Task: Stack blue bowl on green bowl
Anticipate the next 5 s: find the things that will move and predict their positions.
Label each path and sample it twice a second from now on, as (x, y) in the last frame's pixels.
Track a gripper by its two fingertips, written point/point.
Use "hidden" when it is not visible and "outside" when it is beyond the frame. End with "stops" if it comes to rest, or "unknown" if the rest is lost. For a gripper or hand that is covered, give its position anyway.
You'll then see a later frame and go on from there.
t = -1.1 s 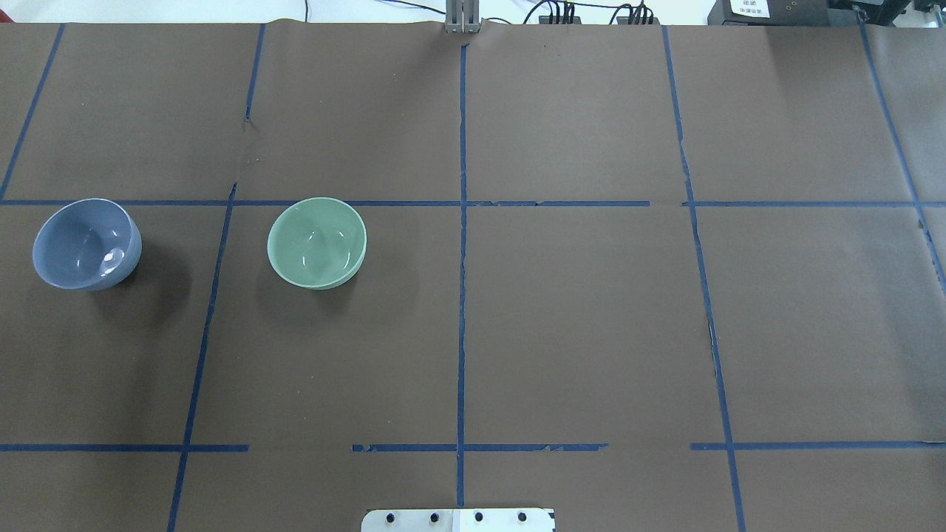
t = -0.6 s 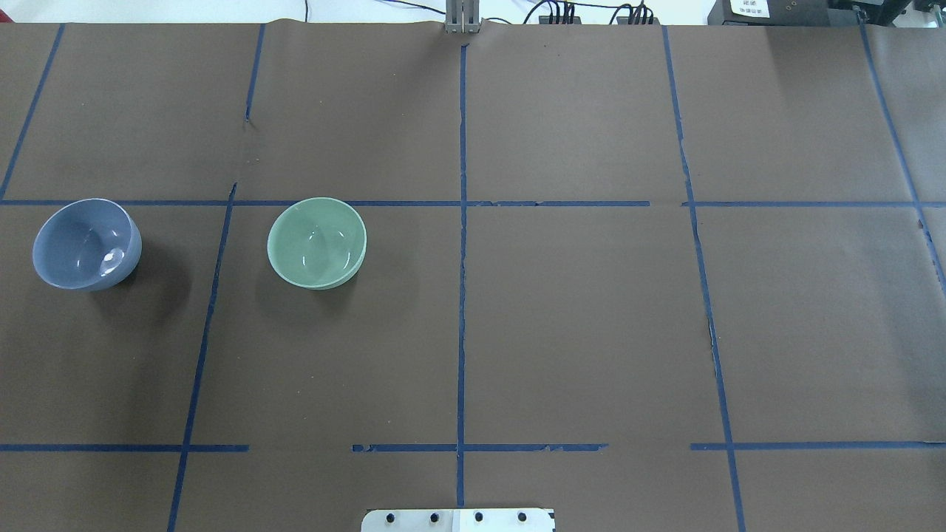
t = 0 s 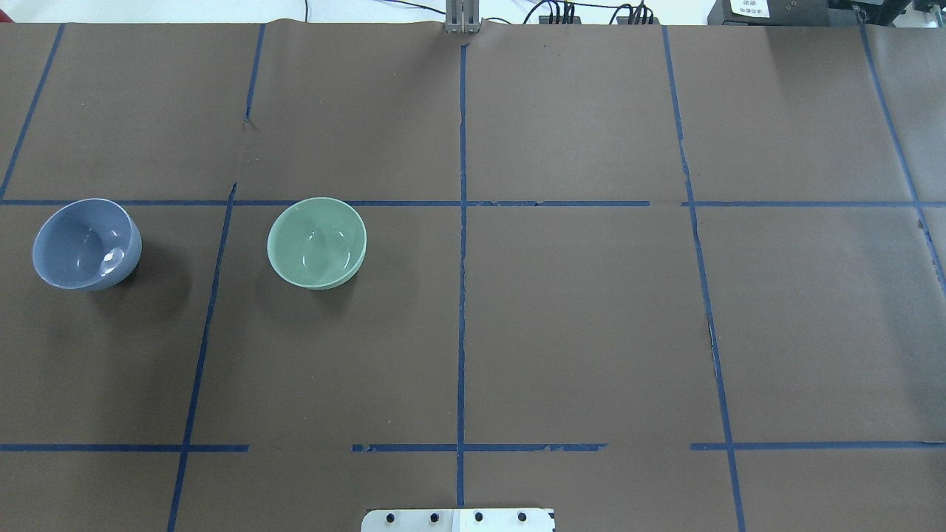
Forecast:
blue bowl: (87, 244) (87, 244) (87, 244) (87, 244) (89, 248) (79, 241) (70, 205) (135, 189) (281, 208) (299, 219) (307, 230)
robot's left gripper: outside outside outside/(47, 238) (17, 247)/(64, 249) (49, 249)/(51, 249) (49, 245)/(51, 245) (0, 209)/(3, 209) (100, 198)/(103, 197) (232, 221)/(234, 221) (258, 229)/(260, 229) (263, 244)/(272, 242)

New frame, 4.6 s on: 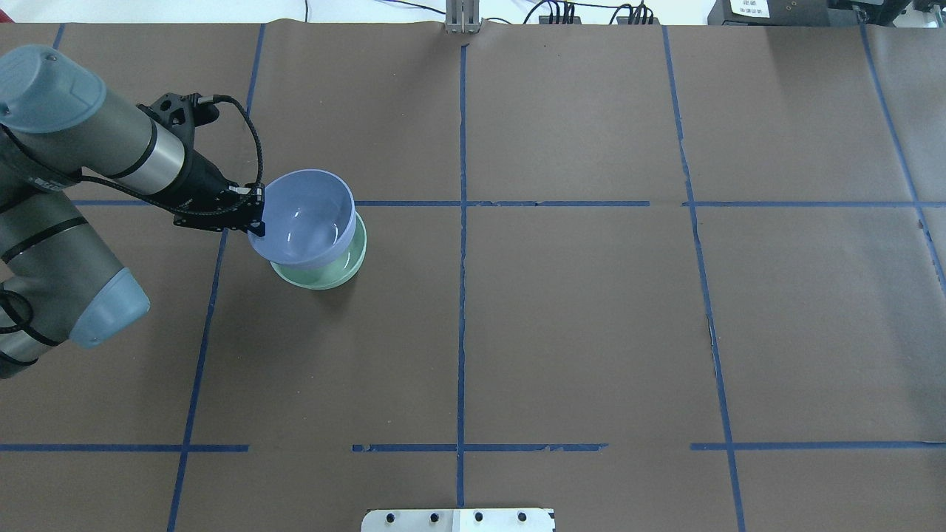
blue bowl: (301, 220) (308, 231) (313, 239) stops
robot's left gripper: (259, 230)/(261, 230) (263, 246)/(275, 244) (234, 232)/(284, 225) (148, 159)/(201, 162) outside/(38, 132) outside outside outside stops

